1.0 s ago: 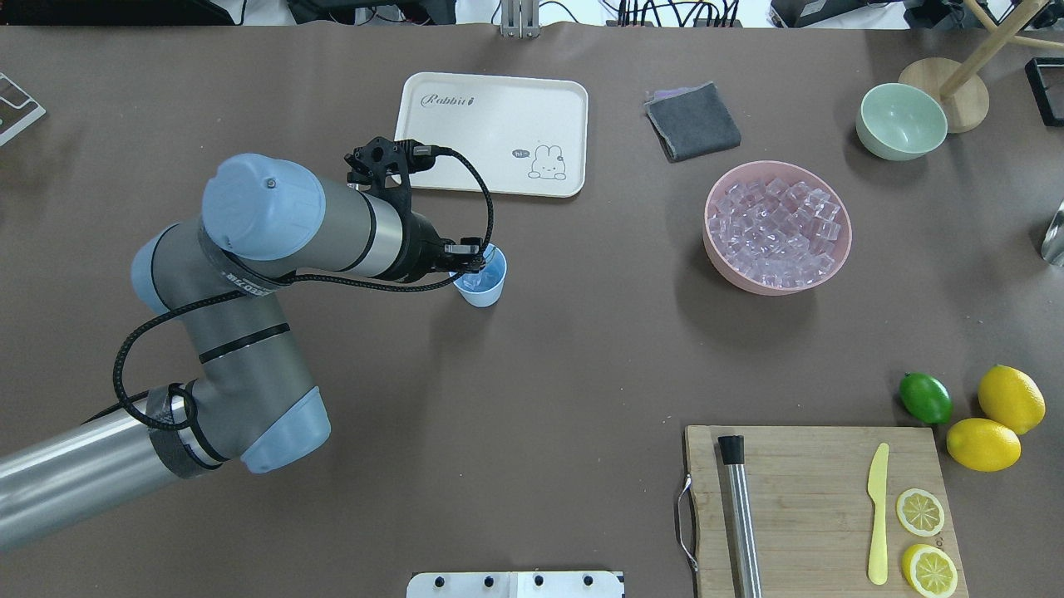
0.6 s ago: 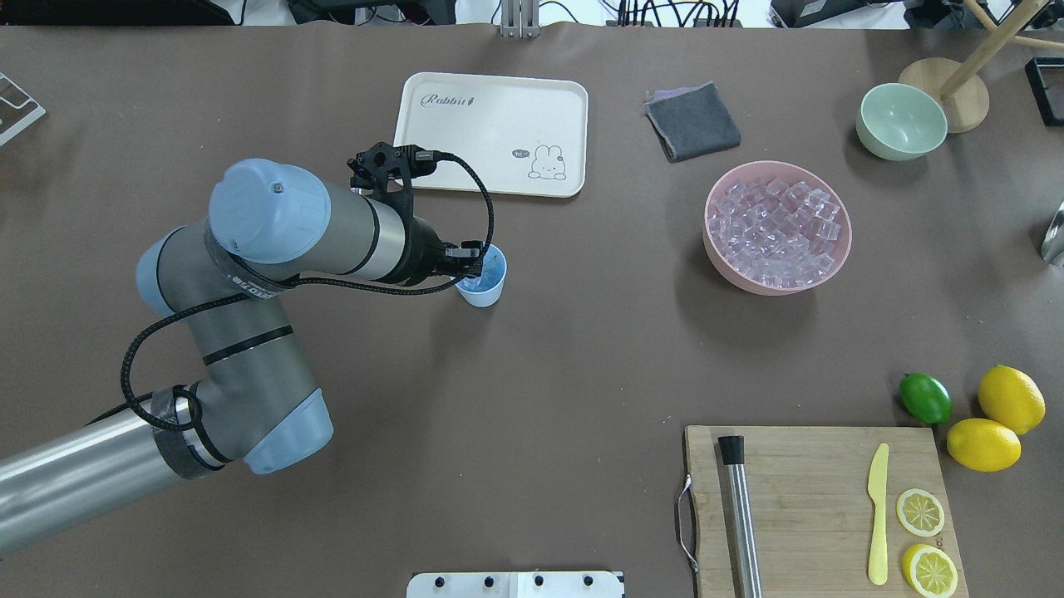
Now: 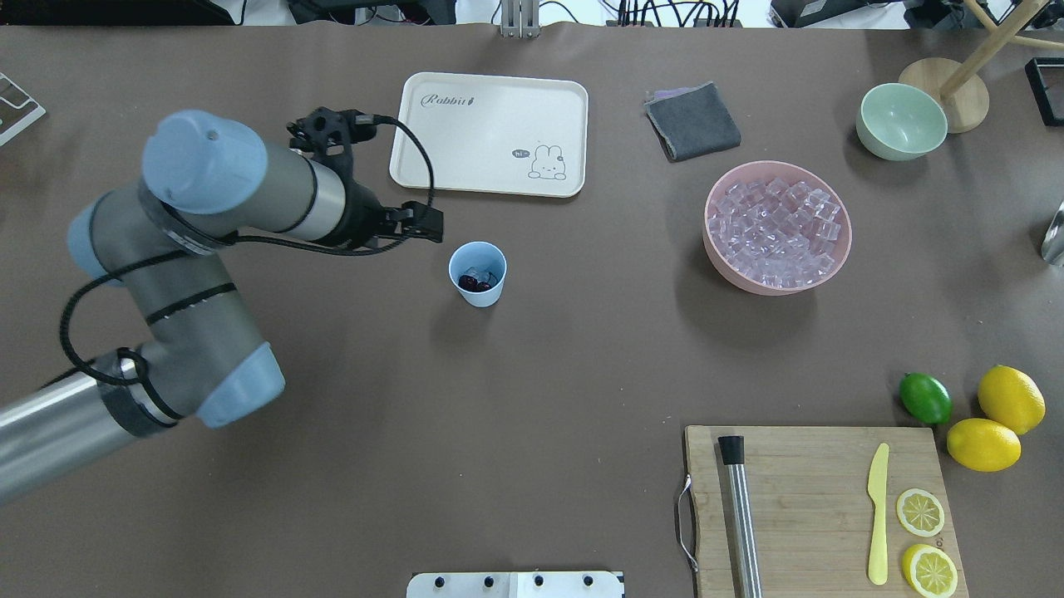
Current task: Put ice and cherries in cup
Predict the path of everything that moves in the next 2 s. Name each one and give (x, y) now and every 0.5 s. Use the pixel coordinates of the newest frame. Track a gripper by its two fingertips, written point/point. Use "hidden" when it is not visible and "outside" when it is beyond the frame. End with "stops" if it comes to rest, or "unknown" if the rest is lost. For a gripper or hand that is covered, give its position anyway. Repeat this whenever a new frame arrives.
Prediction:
robot's left gripper: (376, 237)/(431, 233) (36, 117)/(98, 119) outside outside outside

